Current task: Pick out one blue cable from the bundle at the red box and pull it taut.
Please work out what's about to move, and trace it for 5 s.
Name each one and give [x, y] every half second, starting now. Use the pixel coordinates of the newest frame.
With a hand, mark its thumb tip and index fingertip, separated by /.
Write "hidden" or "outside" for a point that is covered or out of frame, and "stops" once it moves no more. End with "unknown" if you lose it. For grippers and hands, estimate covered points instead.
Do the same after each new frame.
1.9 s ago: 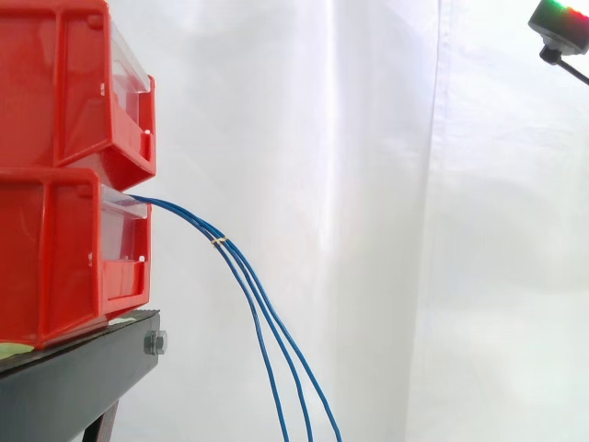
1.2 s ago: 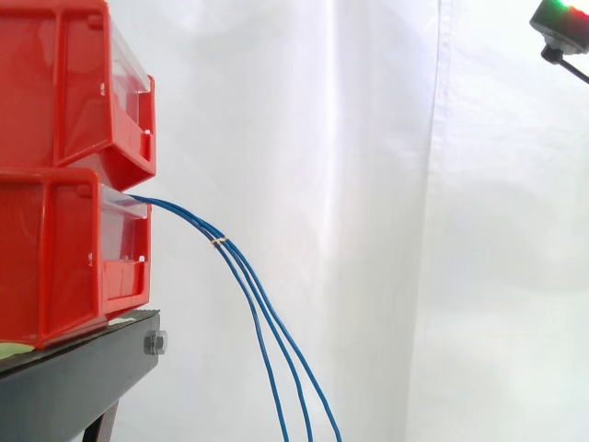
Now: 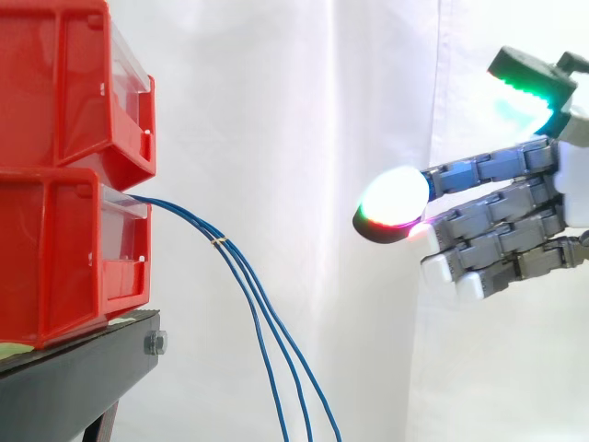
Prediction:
five-fingered robot hand: [514, 107]/[391, 195] [460, 196]/[355, 270] [411, 245]/[311, 313] [370, 250]/[259, 313] [320, 268]/[194, 346] [307, 261]/[179, 350] [311, 242]/[188, 339] [309, 248]/[190, 332] [306, 246]/[194, 319] [304, 240]/[193, 309] [304, 233]/[195, 300]

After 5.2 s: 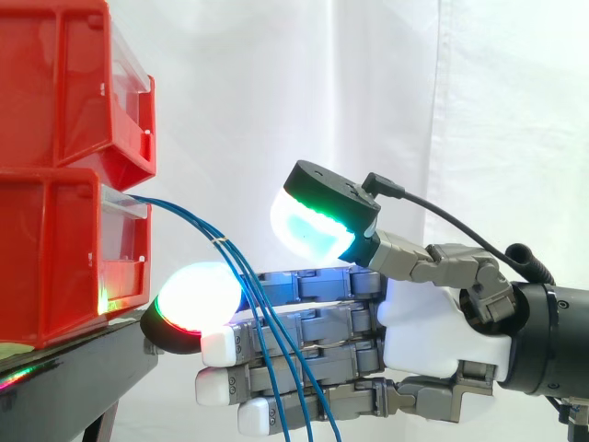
blue cable: [260, 287] [260, 288] [275, 280] [294, 269] [296, 270] [296, 273] [299, 274] [304, 271] [308, 268] stops
blue cable: [252, 286] [254, 286] [269, 280] [287, 272] [288, 272] [289, 275] [293, 277] [298, 274] [299, 269] [297, 257] [298, 261]
blue cable: [245, 287] [249, 287] [264, 281] [283, 273] [283, 273] [284, 277] [289, 280] [295, 276] [300, 273] [301, 266] [303, 267]
beige rubber band: [219, 240] [222, 240] [232, 233] [244, 225] [249, 229] [254, 236] [258, 238] [262, 231] [275, 232] [294, 246] [291, 248]
five-fingered robot hand: [305, 231]/[196, 296] [305, 231]/[204, 294] [303, 231]/[217, 279] [301, 230]/[233, 260] [307, 225]/[238, 263] [309, 235]/[243, 271] [309, 253]/[249, 274] [315, 248]/[254, 269] [324, 253]/[262, 267] [335, 264]/[269, 265] [329, 243]/[266, 269]

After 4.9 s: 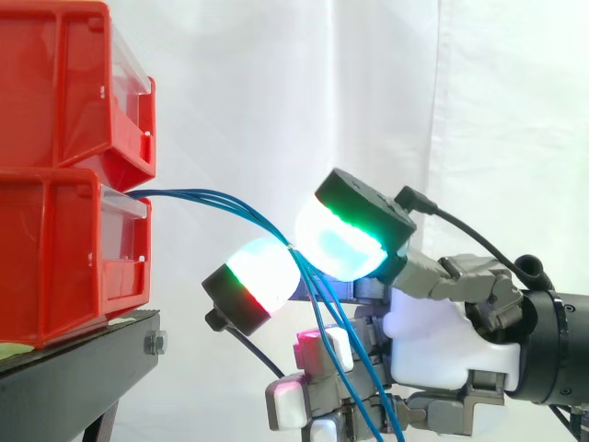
blue cable: [311, 264] [308, 264] [304, 274] [306, 269] [307, 264] [308, 267] [318, 261] [302, 268] [302, 267] [306, 264] [317, 256]
blue cable: [298, 261] [297, 261] [283, 264] [282, 264] [281, 263] [285, 265] [276, 256] [275, 263] [283, 259] [288, 258] [291, 255]
blue cable: [304, 267] [302, 268] [294, 281] [294, 284] [293, 286] [297, 287] [294, 291] [291, 276] [294, 271] [293, 271] [281, 274]
beige rubber band: [291, 247] [292, 250] [287, 274] [290, 280] [294, 286] [301, 289] [292, 290] [289, 292] [296, 286] [302, 290] [308, 301]
five-fingered robot hand: [331, 247]/[268, 270] [318, 227]/[260, 267] [321, 267]/[260, 288] [329, 279]/[267, 287] [338, 291]/[274, 285] [342, 290]/[280, 291] [350, 310]/[288, 274] [348, 276]/[258, 274] [332, 262]/[257, 267] [330, 267]/[261, 264] [347, 283]/[275, 263]

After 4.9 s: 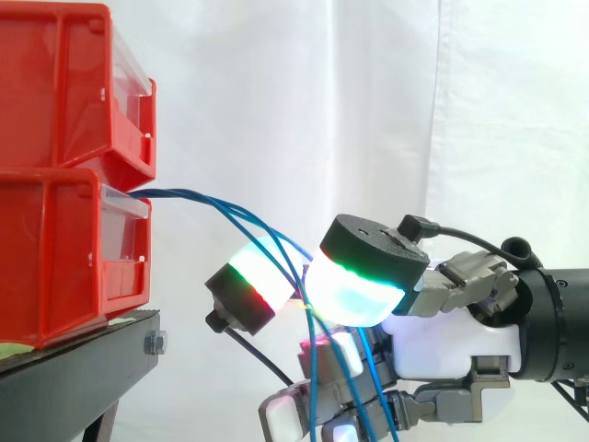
blue cable: [312, 260] [337, 242] [339, 230] [338, 232] [338, 237] [350, 249] [380, 235] [406, 233] [407, 224] stops
blue cable: [287, 259] [305, 240] [271, 239] [270, 240] [271, 243] [276, 252] [304, 244] [313, 243] [307, 239] stops
blue cable: [287, 276] [259, 264] [243, 269] [244, 268] [246, 268] [253, 272] [255, 269] [262, 265] stops
beige rubber band: [305, 306] [319, 280] [283, 298] [280, 296] [283, 298] [289, 315] [329, 313] [347, 337] [336, 328] stops
five-fingered robot hand: [345, 295]/[271, 267] [356, 239]/[287, 249] [350, 202]/[290, 239] [343, 200]/[289, 239] [338, 202]/[289, 240] [356, 217]/[306, 255] [405, 215]/[361, 260] [440, 217]/[399, 263] [428, 201]/[389, 250] [424, 197]/[386, 249] [411, 193]/[385, 251]

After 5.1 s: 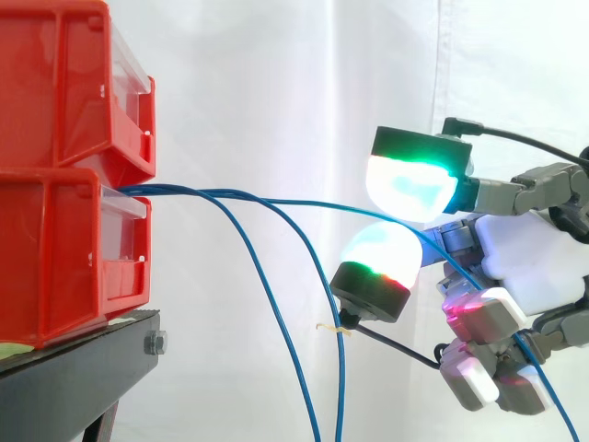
blue cable: [405, 225] [401, 226] [401, 229] [401, 229] [401, 231] [402, 227] [401, 228] [402, 231] [391, 211] [387, 189] [400, 171]
blue cable: [259, 265] [258, 266] [257, 267] [257, 267] [257, 267] [257, 267] [257, 267] [258, 267] [269, 262] [270, 260] [265, 261]
beige rubber band: [334, 329] [333, 333] [330, 335] [328, 336] [329, 335] [327, 334] [328, 336] [329, 341] [336, 357] [336, 360] [324, 355]
five-fingered robot hand: [408, 192]/[385, 251] [414, 203]/[382, 254] [416, 197]/[382, 257] [420, 196]/[383, 258] [430, 213]/[383, 258] [424, 194]/[383, 256] [424, 208]/[384, 257] [426, 211]/[385, 259] [444, 198]/[407, 245] [450, 177]/[412, 224] [441, 154]/[402, 199]

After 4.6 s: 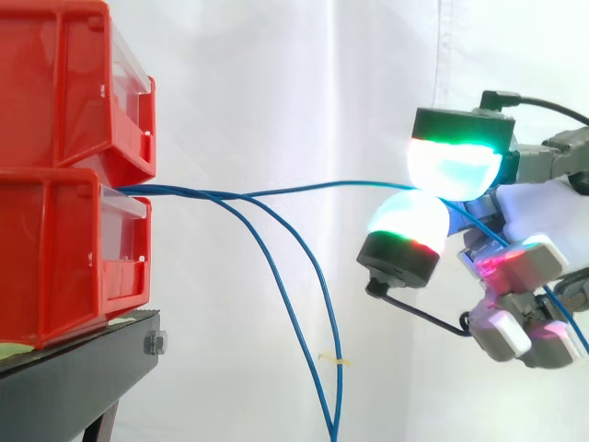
blue cable: [387, 184] [403, 168] [415, 154] [404, 149] [393, 145] [380, 143] [371, 142] stops
blue cable: [304, 245] [293, 241] [284, 239] stops
blue cable: [270, 260] [264, 261] [259, 262] stops
beige rubber band: [335, 360] [322, 354] [311, 349] [309, 352] [307, 354] stops
five-fingered robot hand: [450, 173]/[411, 219] [439, 150]/[399, 194] [431, 131]/[389, 174] stops

